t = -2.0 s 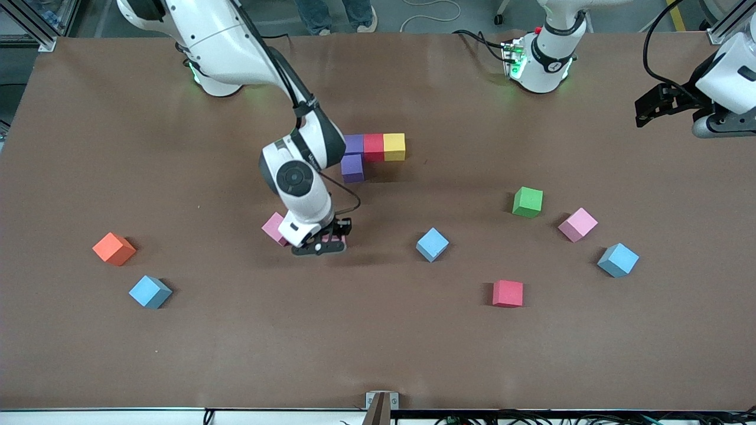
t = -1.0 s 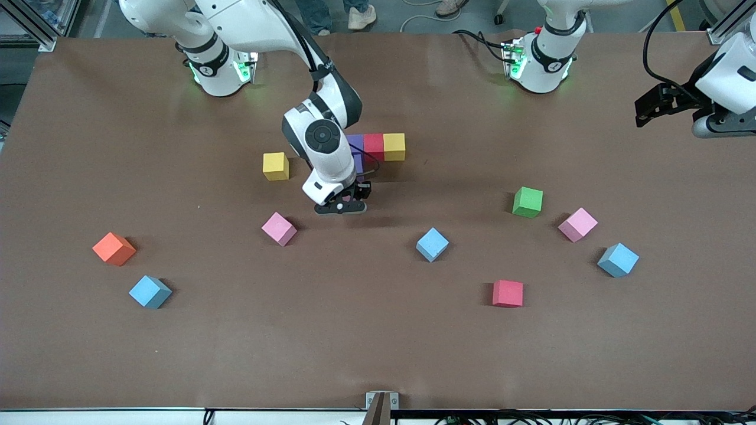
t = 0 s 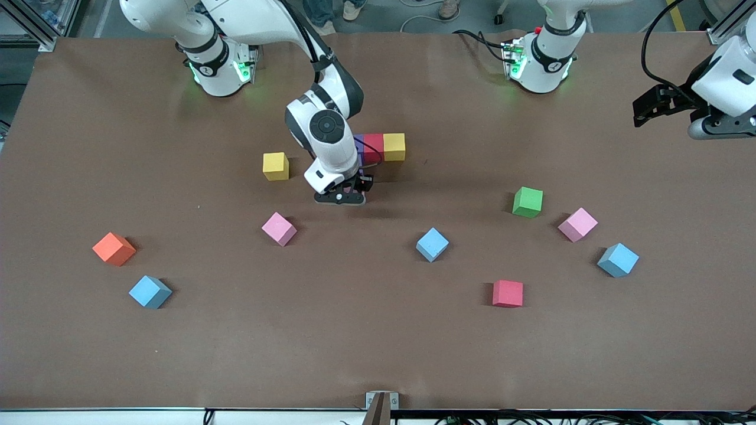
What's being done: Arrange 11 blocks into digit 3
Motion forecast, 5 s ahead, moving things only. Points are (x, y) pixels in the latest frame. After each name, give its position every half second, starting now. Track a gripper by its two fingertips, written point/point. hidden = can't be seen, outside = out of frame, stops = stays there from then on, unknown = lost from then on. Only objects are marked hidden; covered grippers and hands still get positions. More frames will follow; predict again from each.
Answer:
robot's left gripper: (636, 123)/(688, 121) (636, 123)/(688, 120) (636, 126)/(688, 123) (633, 135)/(684, 133) (619, 171)/(668, 169) (612, 194)/(659, 192) (582, 223)/(624, 213) (495, 256)/(523, 234) (460, 262)/(477, 234) (451, 259)/(466, 230) (442, 254)/(457, 226)
robot's right gripper: (343, 193)/(359, 193) (345, 190)/(360, 191) (345, 189)/(361, 190) (344, 188)/(360, 188) (343, 186)/(359, 187) (342, 187)/(362, 187) (335, 188)/(365, 187) (331, 189)/(361, 187) (329, 188)/(359, 187) (332, 190)/(363, 190) (291, 216)/(322, 223)

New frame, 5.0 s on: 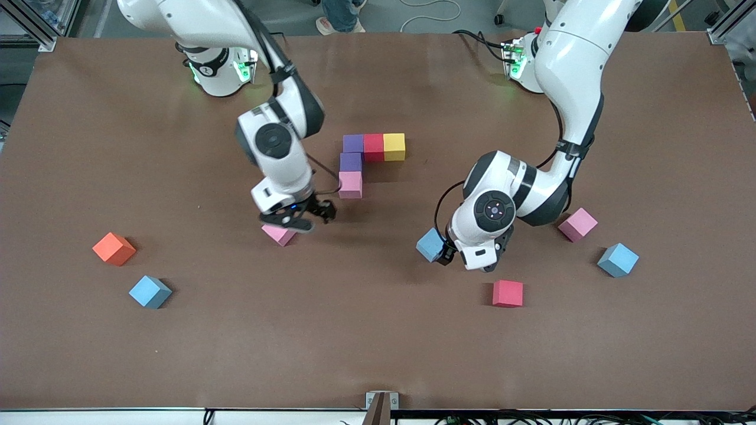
blue block: (432, 244) (432, 244) (432, 244) (430, 240) (415, 216) (393, 185) (386, 181) (378, 181) (374, 185) stops
robot's left gripper: (443, 254)/(457, 226) (434, 257)/(450, 229) (429, 259)/(444, 232) (426, 252)/(435, 235) (413, 220)/(415, 200) (394, 194)/(391, 176) (386, 190)/(382, 173) (380, 189)/(377, 171) (376, 196)/(373, 178) stops
robot's right gripper: (294, 215)/(325, 221) (239, 225)/(265, 240) (258, 219)/(283, 235) (261, 220)/(286, 237) (263, 223)/(286, 238) (264, 223)/(286, 238) (265, 224)/(286, 238) (269, 227)/(284, 236) (277, 227)/(292, 235) stops

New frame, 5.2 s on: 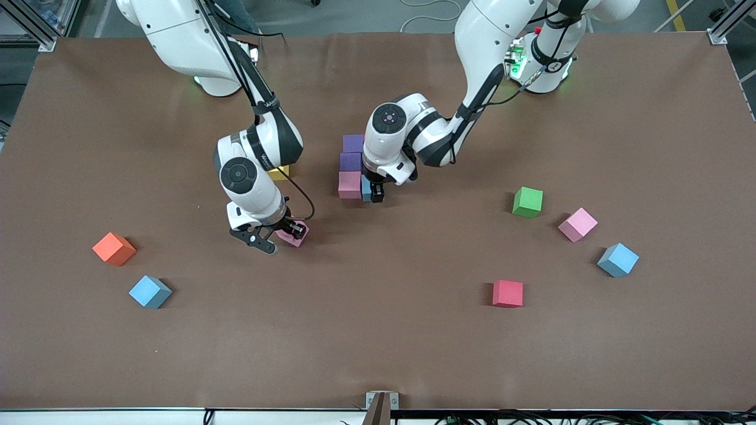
pink block: (293, 231) (301, 231) (309, 230) (325, 223) (336, 220) (344, 216) (348, 212) (348, 210) stops
robot's left gripper: (374, 198)/(371, 176) (377, 198)/(374, 171) (381, 191)/(379, 162) (432, 222)/(435, 189) (498, 263)/(515, 232) (516, 277)/(547, 261) (502, 296)/(536, 295) (506, 297)/(539, 299) (503, 296)/(537, 300) (498, 298)/(532, 303) (495, 300)/(527, 305)
robot's right gripper: (281, 229)/(297, 236) (281, 229)/(297, 236) (300, 228)/(318, 231) (313, 224)/(332, 224) (326, 217)/(345, 216) (335, 219)/(354, 218) (338, 216)/(356, 216) (339, 213)/(357, 213) stops

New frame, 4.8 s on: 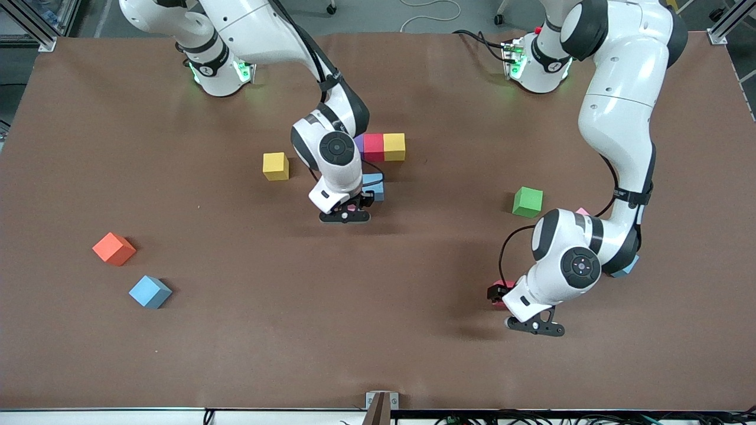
red block: (508, 294) (506, 290) (515, 272) (494, 241) (455, 227) (425, 215) (415, 206) (408, 201) (404, 197) (400, 191) (397, 187)
robot's left gripper: (495, 300)/(528, 305) (496, 298)/(516, 299) (510, 280)/(530, 278) (492, 254)/(507, 241) (457, 241)/(464, 223) (431, 225)/(429, 207) (423, 211)/(419, 195) (417, 208)/(412, 192) (411, 204)/(407, 188) (407, 198)/(404, 183) (405, 193)/(402, 177)
robot's right gripper: (341, 209)/(359, 208) (341, 208)/(359, 208) (341, 208)/(359, 207) (341, 208)/(358, 207) (340, 208)/(358, 207) (332, 206)/(361, 205) (332, 207)/(362, 206) (331, 210)/(362, 210) (300, 225)/(332, 229) (238, 234)/(269, 244) (241, 196)/(270, 202)

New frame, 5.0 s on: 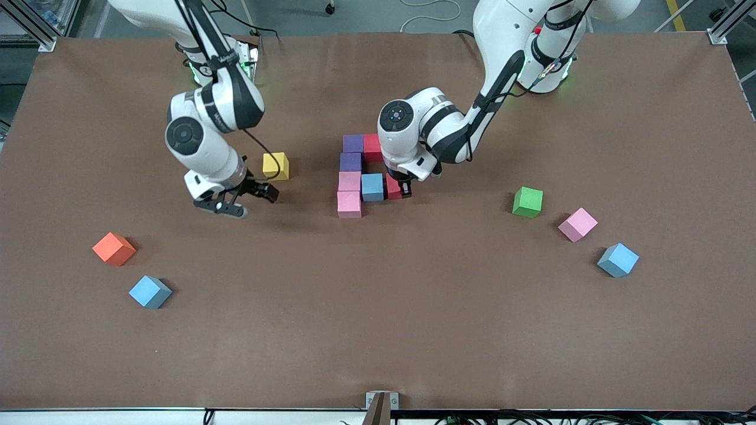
yellow block: (275, 166) (275, 166) (275, 166) (275, 166) (275, 166) (277, 167) (278, 173) (278, 184) (283, 200) (295, 219) (316, 232)
robot's left gripper: (405, 193)/(402, 177) (405, 192)/(402, 177) (404, 193)/(401, 177) (404, 193)/(401, 178) (403, 193)/(400, 178) (402, 194)/(399, 178) (402, 194)/(399, 179) (400, 200)/(398, 173) (407, 191)/(404, 163) (433, 179)/(439, 147) (489, 205)/(503, 172)
robot's right gripper: (243, 192)/(273, 199) (257, 177)/(286, 180) (256, 174)/(285, 175) (260, 168)/(289, 168) (261, 165)/(288, 165) (267, 166)/(284, 166) (269, 171)/(286, 171) (267, 179)/(284, 179) (268, 197)/(286, 198) (283, 217)/(302, 217) (307, 226)/(326, 226)

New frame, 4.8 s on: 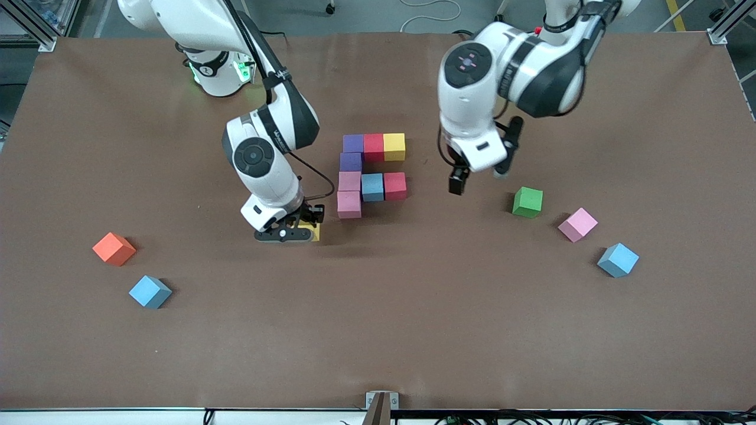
yellow block: (307, 228) (326, 236) (337, 238) (344, 238) (348, 237) stops
pink block: (578, 224) (578, 224) (578, 224) (578, 224) (578, 224) (578, 224) (578, 224) (579, 227) (567, 242) (517, 242) (460, 236)
robot's left gripper: (459, 190)/(470, 157) (523, 217)/(541, 185) (552, 230)/(579, 207) (570, 243)/(597, 225) (584, 241)/(609, 222) (583, 237)/(606, 217) (577, 238)/(599, 219) (577, 236)/(591, 223) (571, 252)/(583, 239) (517, 256)/(525, 239) (462, 247)/(468, 229)
robot's right gripper: (295, 225)/(314, 225) (317, 233)/(336, 232) (328, 233)/(346, 231) (334, 233)/(352, 232) (338, 231)/(356, 229) (342, 226)/(359, 225) stops

